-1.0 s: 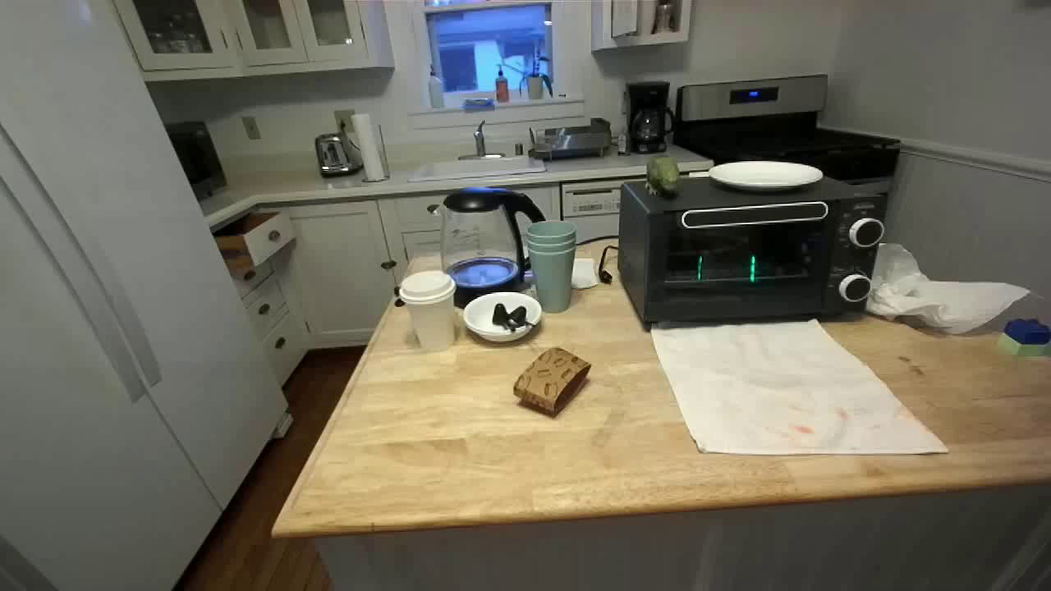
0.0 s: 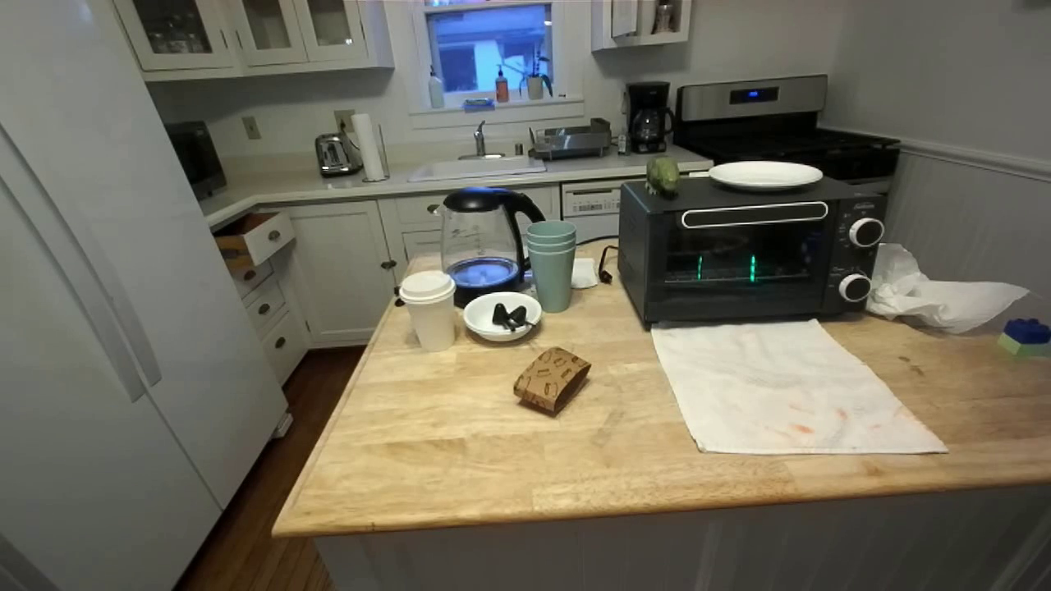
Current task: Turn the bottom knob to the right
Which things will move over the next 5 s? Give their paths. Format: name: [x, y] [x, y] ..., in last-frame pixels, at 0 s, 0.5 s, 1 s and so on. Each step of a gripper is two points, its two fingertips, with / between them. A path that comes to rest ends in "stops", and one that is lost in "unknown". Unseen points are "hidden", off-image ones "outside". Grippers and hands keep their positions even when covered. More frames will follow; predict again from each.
gripper: outside [1026, 165]/[956, 142] [978, 226]/[911, 210] [976, 256]/[914, 244] [935, 258]/[877, 247] [905, 277]/[849, 270] [892, 284]/[836, 282] [878, 282]/[823, 282] [868, 294]/[825, 295] [862, 299]/[834, 299] [862, 300]/[835, 298]

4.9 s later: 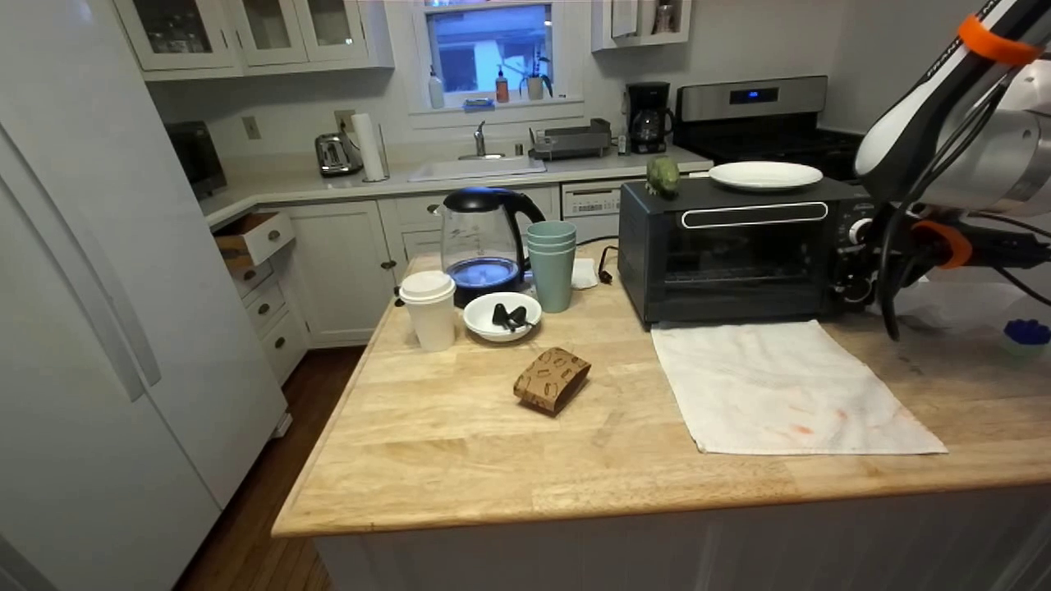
gripper: [862, 299]/[834, 299] [864, 302]/[837, 297] [862, 303]/[837, 292] [858, 307]/[837, 293] [854, 309]/[838, 290] [851, 305]/[838, 284] [848, 311]/[839, 287] [846, 311]/[838, 286] [859, 324]/[843, 279] [868, 329]/[848, 282] [860, 308]/[842, 263]

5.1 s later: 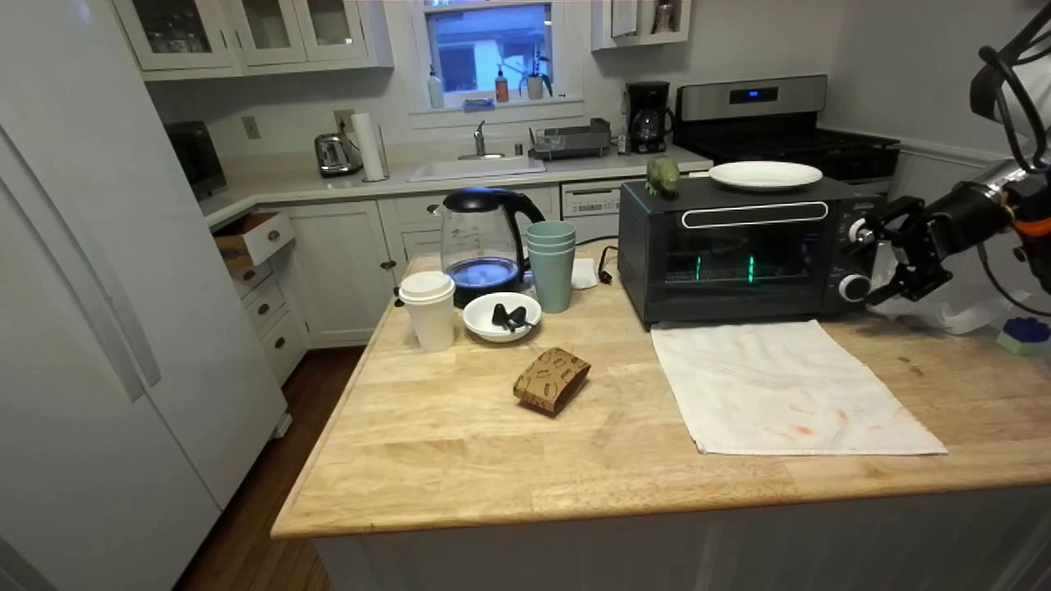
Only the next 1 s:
gripper: [870, 303]/[848, 259] [909, 257]/[865, 229] [966, 224]/[899, 216]

